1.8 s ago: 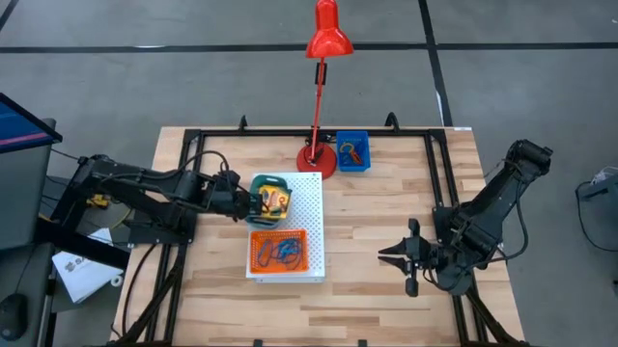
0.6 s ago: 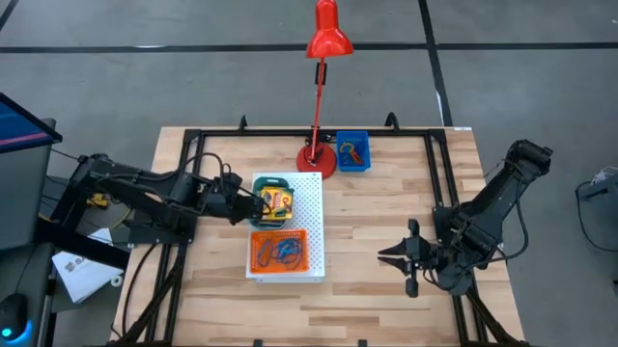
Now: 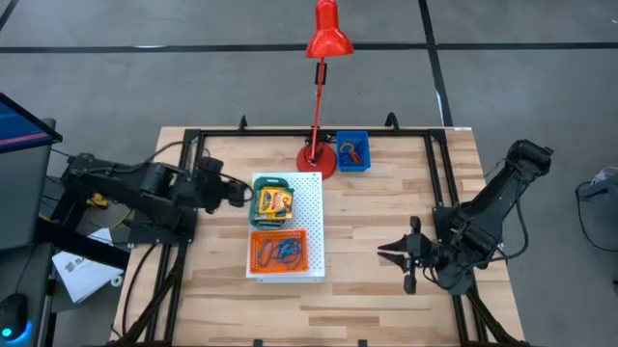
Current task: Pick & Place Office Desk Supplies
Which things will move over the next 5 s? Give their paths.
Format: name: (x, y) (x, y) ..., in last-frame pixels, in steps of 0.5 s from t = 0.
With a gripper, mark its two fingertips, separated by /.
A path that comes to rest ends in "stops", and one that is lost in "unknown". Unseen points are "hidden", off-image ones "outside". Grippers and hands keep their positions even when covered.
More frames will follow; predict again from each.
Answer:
blue basket with scissors: (353, 151) (353, 151) (353, 151) (353, 151) (353, 151) (355, 155) (356, 160) (346, 167) (330, 178) (318, 186) (313, 193)
robot's left gripper: (240, 187)/(248, 189) (241, 165)/(247, 171) (241, 172)/(245, 180) (241, 179)/(242, 188) (241, 179)/(242, 189) (240, 183)/(240, 193) (235, 181)/(235, 191) (226, 190)/(222, 200) (196, 194)/(188, 204) (189, 197)/(180, 207) (187, 198)/(178, 209)
robot's right gripper: (378, 254)/(378, 250) (384, 200)/(386, 197) (382, 158)/(387, 156) (365, 154)/(375, 152) (364, 155)/(371, 154) (366, 159)/(366, 159) (371, 163)/(371, 163) (357, 179)/(357, 179) (344, 191)/(344, 191) (331, 197)/(331, 197) (330, 204)/(330, 204)

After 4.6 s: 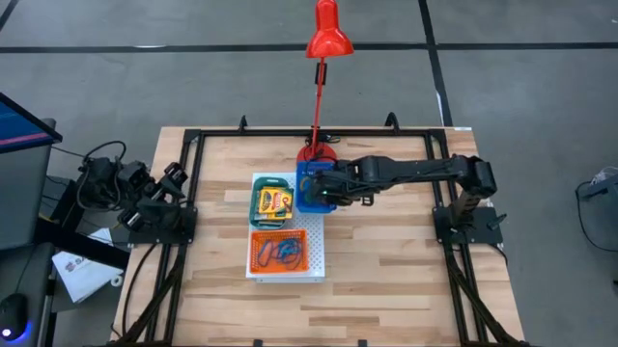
green basket with crayon box: (270, 202) (270, 202) (261, 202) (257, 202) (257, 202) (257, 202) (257, 202) (257, 200) (257, 189) (261, 186) (267, 186)
blue basket with scissors: (316, 187) (312, 195) (303, 198) (299, 199) (299, 199) (299, 199) (299, 199) (300, 199) (300, 199) (302, 198) (307, 198)
robot's left gripper: (187, 198)/(179, 208) (187, 198)/(178, 209) (185, 200)/(176, 210) (185, 201)/(176, 211) (186, 201)/(177, 211) (203, 184)/(200, 195) (223, 197)/(220, 208) (240, 212)/(238, 222) (243, 207)/(242, 216) stops
robot's right gripper: (331, 197)/(331, 197) (329, 206)/(329, 206) (318, 209)/(319, 209) (315, 202)/(323, 202) (321, 189)/(331, 189) (361, 194)/(371, 191) (351, 215)/(358, 210) (351, 222)/(357, 215) (354, 232)/(359, 224) (350, 235)/(356, 227) (348, 235)/(353, 226)

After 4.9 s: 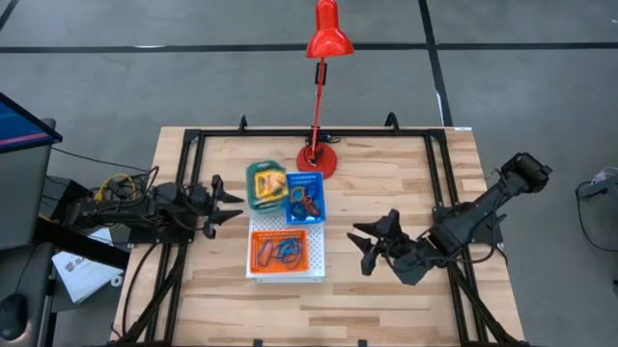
robot's right gripper: (348, 234)/(353, 226) (348, 236)/(354, 228) (347, 223)/(353, 215) (339, 200)/(345, 195) (326, 201)/(331, 196) (341, 197)/(347, 192) (350, 227)/(352, 220) (360, 239)/(357, 232) (376, 235)/(373, 227) (383, 230)/(380, 222) (386, 222)/(384, 214)

